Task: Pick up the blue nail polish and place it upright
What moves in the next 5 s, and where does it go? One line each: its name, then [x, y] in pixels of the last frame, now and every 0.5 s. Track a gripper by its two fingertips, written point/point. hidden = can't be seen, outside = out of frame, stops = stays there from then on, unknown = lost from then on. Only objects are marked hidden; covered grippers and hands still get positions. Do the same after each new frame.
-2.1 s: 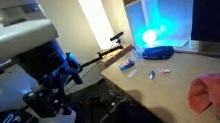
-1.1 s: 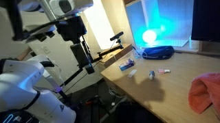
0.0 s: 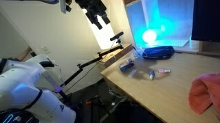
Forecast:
gripper: [109, 23]/[102, 29] [110, 29]/[103, 33] [116, 38]/[107, 41] [123, 45]/[113, 46] [129, 46]/[119, 48] [130, 47]/[120, 48] [132, 54]/[121, 55] [137, 67]/[127, 66] [145, 70]/[134, 68] [151, 75]/[139, 72] [154, 75]/[142, 73]

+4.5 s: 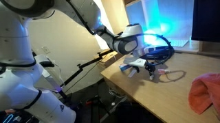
blue nail polish bottle: [152, 75] [152, 75] [152, 75] [152, 75] [153, 74] [158, 69] [162, 65] [157, 68] [150, 74] [146, 76] [145, 74]
gripper: [151, 75]/[139, 72] [154, 75]/[142, 73] [157, 78]/[145, 76] [157, 80]/[147, 78] [155, 79]/[152, 78] [161, 72]/[158, 73] [164, 68]/[161, 69] [157, 69]/[154, 72] [152, 76]/[148, 79] [146, 76]/[142, 79] [146, 71]/[143, 74]

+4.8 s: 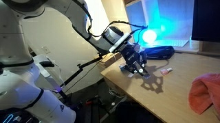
blue nail polish bottle: [144, 74] [145, 73] [146, 72] [147, 73] [146, 77] [146, 83] [146, 86] [147, 87] [147, 88] stops
gripper: [145, 73]/[142, 76] [147, 70]/[144, 72] [148, 70]/[144, 73] [148, 72]/[144, 75] [148, 76]/[144, 78] [146, 84]/[143, 85] [149, 88]/[145, 88] [149, 85]/[145, 86] [149, 88]/[145, 88] stops

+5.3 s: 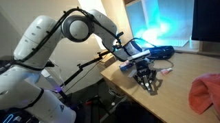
gripper: [150, 88]/[146, 89] [151, 89]/[147, 89] [151, 89]/[147, 90] [151, 89]/[147, 90] [151, 89]/[147, 90] [151, 90]/[147, 91] [151, 92]/[147, 93] [155, 91]/[145, 93] [157, 88]/[141, 91] [159, 86]/[142, 88] [157, 89]/[141, 90]

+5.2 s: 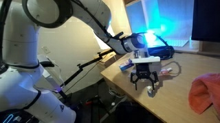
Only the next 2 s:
gripper: [153, 90]/[137, 90] [147, 89]/[132, 89] stops

